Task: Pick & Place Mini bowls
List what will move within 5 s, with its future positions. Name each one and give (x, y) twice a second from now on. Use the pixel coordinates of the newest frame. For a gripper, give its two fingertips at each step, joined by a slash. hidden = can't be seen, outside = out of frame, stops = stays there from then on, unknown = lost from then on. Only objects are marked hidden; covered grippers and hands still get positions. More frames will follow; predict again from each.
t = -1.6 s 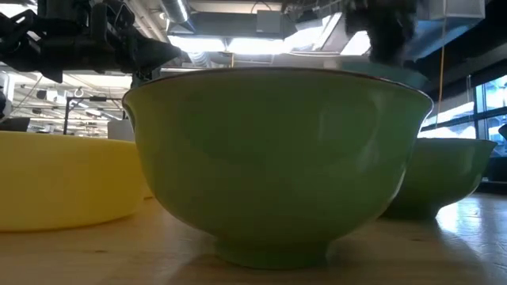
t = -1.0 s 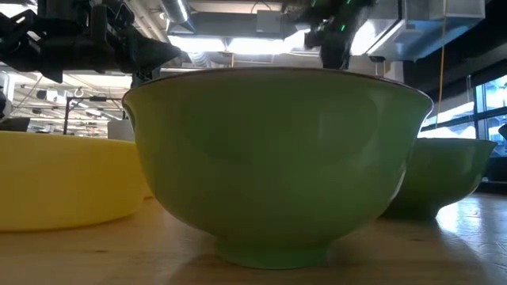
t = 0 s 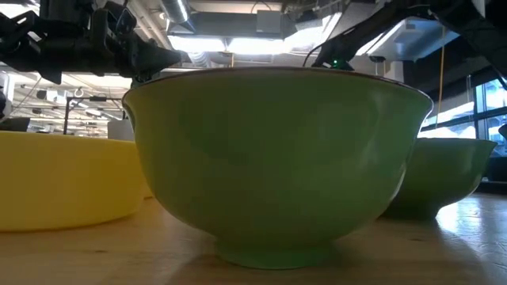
robot's left gripper: (182, 57)/(182, 57) (182, 57)/(182, 57) (182, 56)/(182, 56) (180, 72)/(180, 72) (180, 71)/(180, 71) (182, 72)/(181, 71) (182, 74)/(182, 73) (182, 74)/(182, 73) (182, 76)/(182, 75) (166, 93)/(166, 92) (79, 136)/(77, 132)
robot's right gripper: (333, 149)/(333, 149) (335, 150)/(335, 151) (297, 83)/(296, 90) outside outside (377, 34)/(377, 34) (369, 44)/(369, 44) (369, 44)/(369, 44) (368, 41)/(368, 41) (370, 44)/(368, 44) (372, 45)/(371, 46)

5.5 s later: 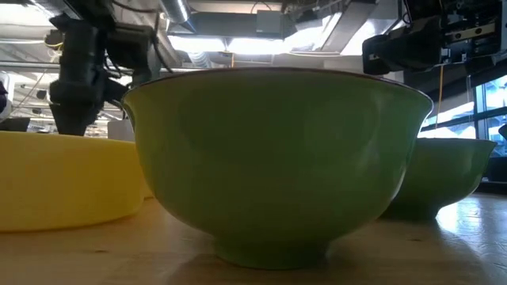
yellow mini bowl: hidden hidden hidden (162, 106) (227, 51) hidden hidden hidden hidden hidden hidden
robot's left gripper: (74, 155)/(72, 155) (82, 168)/(82, 170) (80, 172)/(80, 172) (158, 98)/(158, 98) (260, 62)/(260, 62) (286, 128)/(286, 128) (285, 142)/(285, 142) (286, 144)/(287, 144) (285, 131)/(288, 134) (246, 18)/(244, 12) outside
robot's right gripper: (373, 46)/(371, 47) (373, 46)/(371, 47) (373, 45)/(370, 46) (374, 49)/(372, 50) (374, 49)/(372, 50) (378, 48)/(376, 49) (378, 43)/(376, 44) (380, 42)/(377, 43) (381, 48)/(379, 49) (389, 44)/(386, 45) (391, 37)/(388, 38)

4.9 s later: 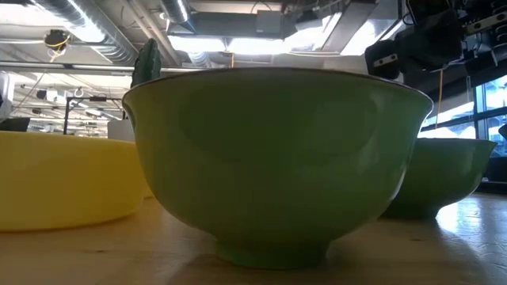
robot's left gripper: outside (159, 28)/(159, 28) (156, 25)/(156, 25) (157, 45)/(157, 45) (144, 55)/(144, 55) outside outside outside outside outside outside
robot's right gripper: (392, 41)/(389, 42) (390, 33)/(387, 34) (383, 13)/(380, 14) outside outside/(377, 1) outside outside outside outside outside outside

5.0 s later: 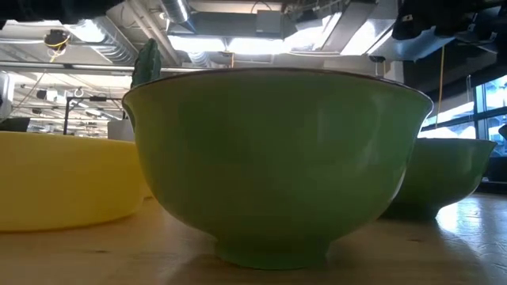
robot's left gripper: outside (139, 24)/(139, 24) (140, 21)/(140, 21) (140, 17)/(140, 17) (140, 15)/(140, 15) (140, 15)/(140, 15) (140, 14)/(140, 14) stops
robot's right gripper: outside outside outside outside outside outside outside outside outside (394, 12)/(393, 12) (380, 13)/(379, 14)

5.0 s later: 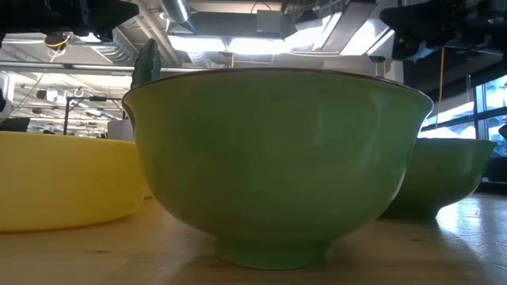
robot's left gripper: (140, 10)/(140, 10) (140, 10)/(140, 10) (143, 9)/(143, 9) outside outside (144, 4)/(144, 4) (146, 13)/(146, 13) (146, 44)/(146, 44) (147, 32)/(147, 32) (148, 30)/(148, 30) (145, 55)/(145, 55)
robot's right gripper: (380, 13)/(379, 14) (382, 5)/(381, 6) (381, 5)/(380, 6) (380, 3)/(379, 3) outside (364, 15)/(364, 15) (350, 27)/(350, 27) (329, 37)/(329, 38) (296, 30)/(297, 36) (256, 71)/(257, 78) (234, 66)/(237, 76)

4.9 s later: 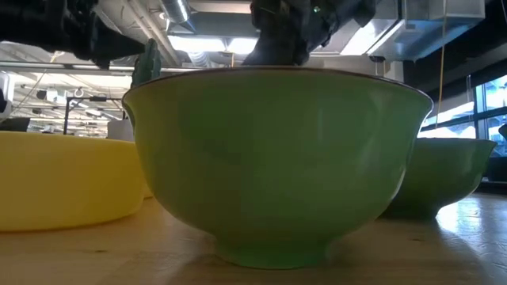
robot's left gripper: (146, 50)/(146, 49) (146, 61)/(146, 61) (146, 51)/(146, 51) (148, 38)/(148, 38) (148, 41)/(148, 41) (149, 41)/(149, 41) (149, 42)/(149, 42) (149, 43)/(149, 43) (149, 43)/(149, 43) (149, 35)/(149, 35) (149, 38)/(149, 38)
robot's right gripper: (234, 75)/(237, 84) (227, 46)/(231, 58) (226, 40)/(230, 54) (233, 61)/(234, 70) (243, 88)/(244, 97) (236, 104)/(236, 111) (243, 134)/(241, 141) (242, 141)/(241, 147) (238, 159)/(239, 162) (233, 155)/(233, 156) (212, 79)/(212, 80)

